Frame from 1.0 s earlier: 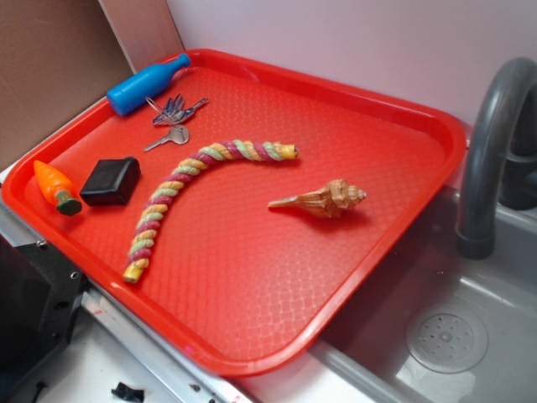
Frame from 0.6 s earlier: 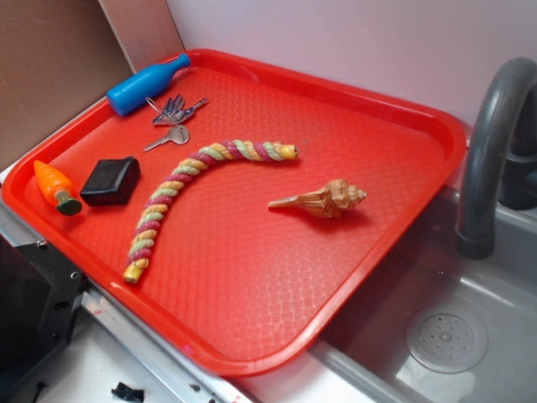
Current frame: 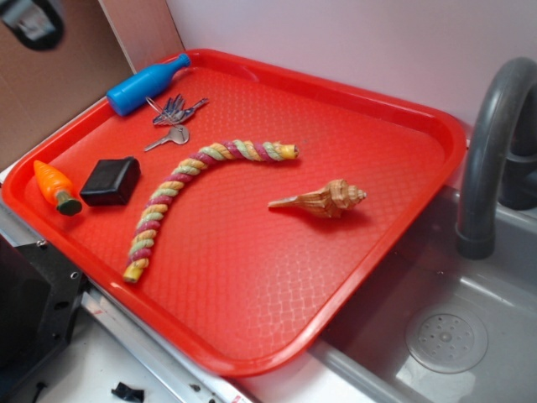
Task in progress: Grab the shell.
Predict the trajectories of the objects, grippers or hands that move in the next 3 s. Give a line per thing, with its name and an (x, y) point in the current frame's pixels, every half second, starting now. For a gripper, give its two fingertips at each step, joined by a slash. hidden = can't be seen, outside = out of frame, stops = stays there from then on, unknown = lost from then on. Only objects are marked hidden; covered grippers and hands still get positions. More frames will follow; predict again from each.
tan spiral seashell: (324, 200) (324, 200) (324, 200) (324, 200) (324, 200) (311, 194) (289, 165)
robot's right gripper: outside/(66, 22) (217, 31)/(211, 83) (300, 110)/(287, 163) (341, 165)/(328, 215) (352, 181)/(339, 229) (342, 185)/(334, 222) (285, 89)/(298, 122)

